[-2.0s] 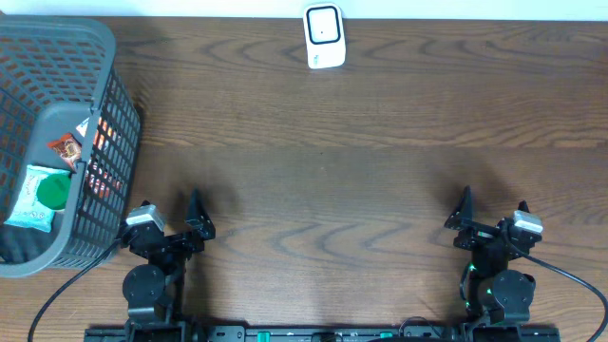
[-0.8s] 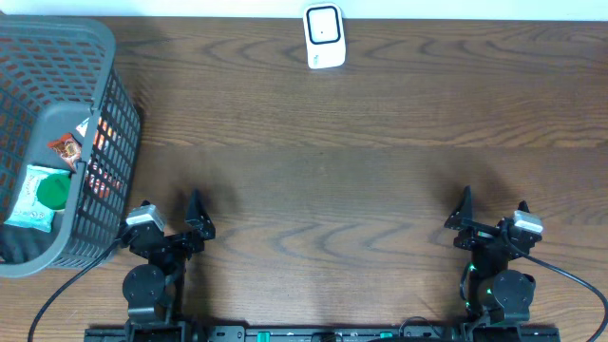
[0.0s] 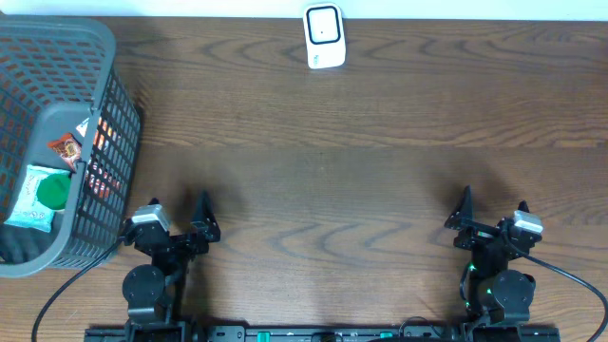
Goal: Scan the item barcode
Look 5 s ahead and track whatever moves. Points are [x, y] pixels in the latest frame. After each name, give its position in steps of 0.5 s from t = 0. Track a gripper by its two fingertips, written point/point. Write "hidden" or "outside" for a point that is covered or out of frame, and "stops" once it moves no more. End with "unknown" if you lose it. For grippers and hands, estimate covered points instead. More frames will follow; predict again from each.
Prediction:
green-lidded jar: [55, 191] [55, 191] [55, 191] [55, 191] [55, 191] [55, 191] [55, 191] [55, 191] [53, 189] hidden [243, 75]
robot's left gripper: [158, 201]/[202, 193] [151, 192]/[199, 186] [161, 150]/[210, 144] [3, 113]/[53, 70] outside/[9, 156] [12, 196]/[58, 168] [48, 211]/[91, 190] [65, 217]/[96, 202] [36, 202]/[68, 186] outside/[24, 61] [246, 102]/[280, 96]

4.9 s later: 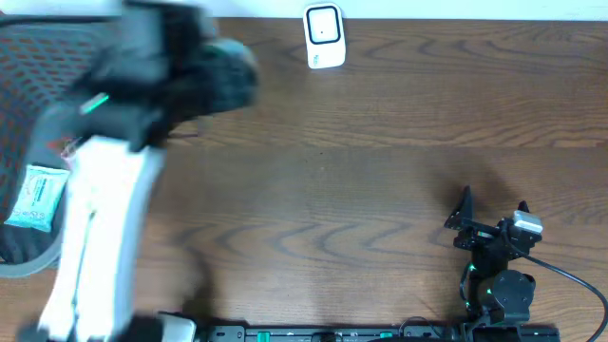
green-lidded jar: [234, 63] [281, 126] [316, 153] [327, 159] [327, 165] stops
red candy bar: [83, 166] [83, 166] [83, 166] [83, 166] [83, 166] [83, 166] [83, 166] [83, 166] [83, 166] [78, 165] [56, 157]
robot's left gripper: [211, 85]/[247, 77] [277, 158]/[308, 153] [308, 159]/[332, 144] [312, 180]/[336, 165] [313, 187]/[348, 165] [270, 78]/[324, 57] outside/[7, 124] [4, 185]/[44, 142] [50, 190]/[85, 159] [77, 201]/[109, 170] [99, 180]/[105, 173]

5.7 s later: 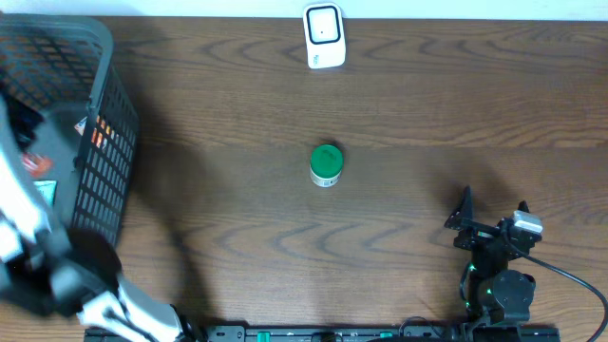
red candy bar: [25, 147] [134, 143] [243, 139] [275, 152] stops
robot's left gripper: [14, 155]/[16, 153] [112, 104]/[114, 102] [249, 138]/[251, 137] [269, 169]/[276, 168] [134, 79]/[192, 54] outside outside/[22, 172] [13, 222]/[55, 195] [22, 229]/[67, 214] [18, 233]/[59, 222] [51, 240]/[52, 239]

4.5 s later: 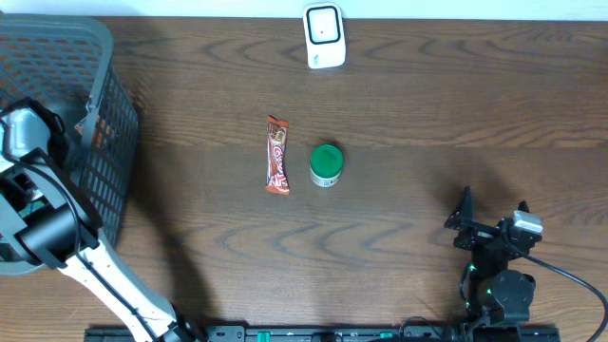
teal wipes pack: [27, 217] [24, 218] [27, 219] [37, 217] [39, 217] [39, 217] [38, 218] [40, 221] [44, 225] [36, 145] [155, 82]
grey plastic basket: [53, 143] [53, 143] [53, 143] [62, 143] [64, 143] [64, 143] [64, 143] [63, 146] [62, 154] stops
robot's left gripper: [17, 233]/[60, 221] [50, 239]/[52, 239] [70, 221]/[71, 221] [64, 193]/[103, 172] [38, 214]/[76, 188] [47, 209]/[67, 196] [37, 225]/[67, 199] [51, 222]/[53, 220] [64, 231]/[66, 229] outside [192, 80]/[195, 80]

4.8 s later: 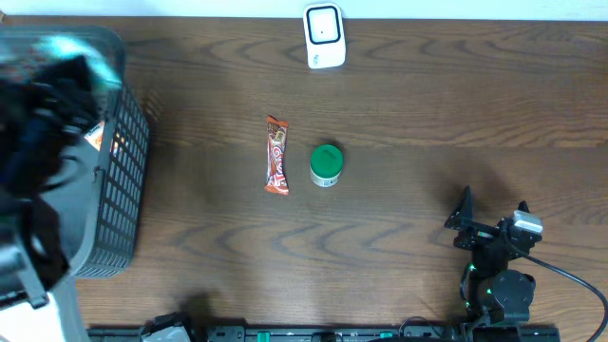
teal wipes pack: [78, 63] [308, 122] [364, 140] [373, 151] [352, 136] [348, 123] [348, 94] [371, 131] [371, 131] [366, 139] [366, 139]
robot's left gripper: [98, 66]/[101, 64] [315, 121]/[317, 122] [358, 137]/[358, 138] [374, 152]/[374, 153] [344, 126]/[344, 126] [341, 118]/[342, 118] [347, 87]/[349, 87] [369, 119]/[370, 118] [370, 119]/[371, 119] [342, 124]/[362, 109] [312, 93]/[348, 81]

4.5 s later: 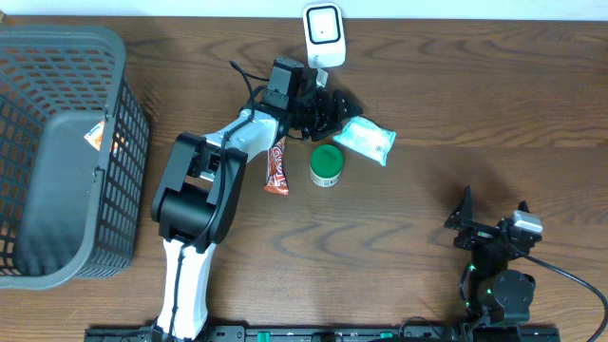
robot's left gripper: [342, 124]/[362, 109] [312, 93]/[348, 81] [132, 69]/[177, 39] [30, 146]/[55, 98] [69, 159]/[99, 124] [94, 169]/[122, 136] [105, 164]/[122, 144] [93, 184]/[104, 173] [55, 179]/[66, 160] [176, 169]/[190, 154] [248, 174]/[258, 159]

